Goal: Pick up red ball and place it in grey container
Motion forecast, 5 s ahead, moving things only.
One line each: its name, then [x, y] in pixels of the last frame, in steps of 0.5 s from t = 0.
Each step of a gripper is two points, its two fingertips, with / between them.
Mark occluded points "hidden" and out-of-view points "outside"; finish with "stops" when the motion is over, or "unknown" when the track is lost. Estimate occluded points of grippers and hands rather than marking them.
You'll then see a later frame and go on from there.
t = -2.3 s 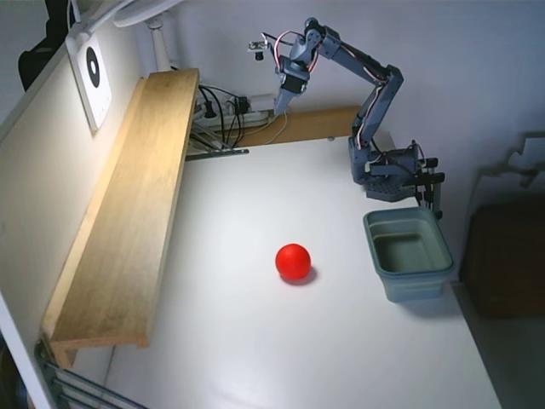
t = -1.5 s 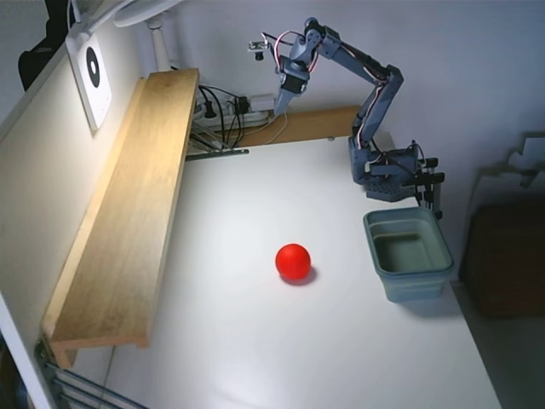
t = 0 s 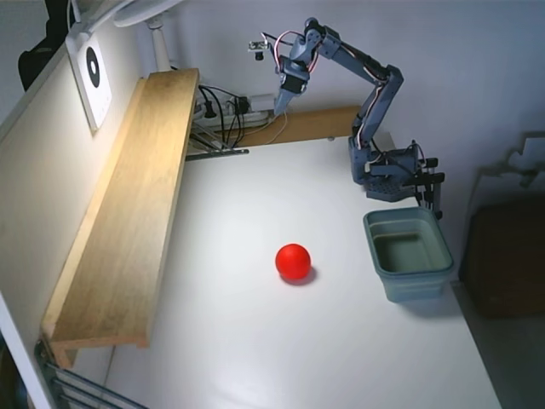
gripper: [276, 115]/[276, 115] [276, 115]/[276, 115] [276, 115]/[274, 129] [279, 126]/[288, 142] [297, 142]/[324, 155] [301, 144]/[329, 156] [299, 154]/[327, 167] [284, 168]/[311, 182] [277, 180]/[304, 195] [280, 198]/[307, 213] [290, 208]/[320, 222]

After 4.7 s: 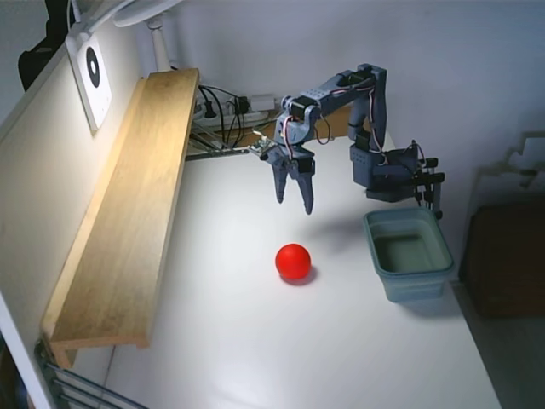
red ball: [293, 262] [293, 262] [293, 262] [293, 262] [291, 263] [287, 264] [287, 265] [283, 267] stops
gripper: [281, 203]/[307, 219] [290, 208]/[320, 222] [291, 217]/[322, 231] [293, 227]/[323, 241] [285, 239]/[315, 254] [273, 252]/[303, 268] [274, 262]/[306, 278] [265, 275]/[290, 288] [263, 275]/[284, 285] stops

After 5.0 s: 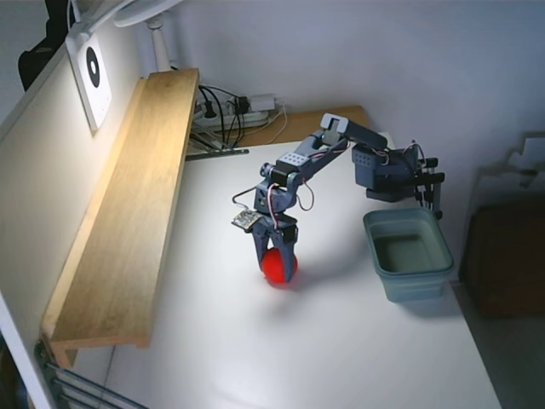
red ball: [279, 265] [282, 263] [284, 261] [289, 254] [297, 244] [296, 226] [293, 203] [328, 206] [381, 209] [399, 208] [401, 227]
gripper: [264, 274]/[285, 285] [264, 274]/[285, 285] [265, 274]/[286, 285] [278, 262]/[298, 272] [284, 254]/[304, 264] [279, 235]/[301, 245] [276, 210]/[298, 219] [313, 220]/[340, 226] [369, 227]/[401, 228] [388, 227]/[420, 226] [388, 225]/[436, 223]

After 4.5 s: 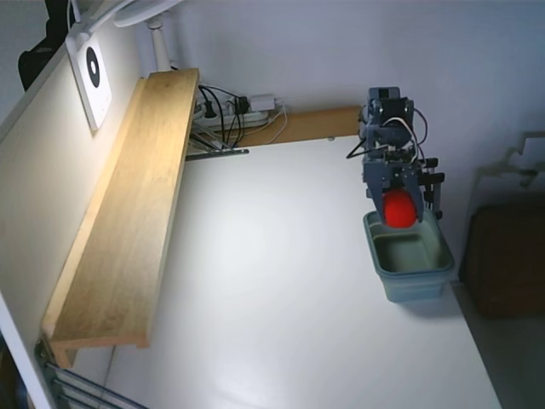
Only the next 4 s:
red ball: [399, 208] [401, 227] [403, 246] [404, 261] stops
gripper: [388, 227]/[420, 226] [388, 225]/[436, 223] [383, 225]/[430, 224] [338, 211]/[376, 215] [291, 184]/[311, 190] [268, 151]/[274, 157] [269, 128]/[269, 130] [274, 117]/[274, 117] [276, 115]/[276, 115]

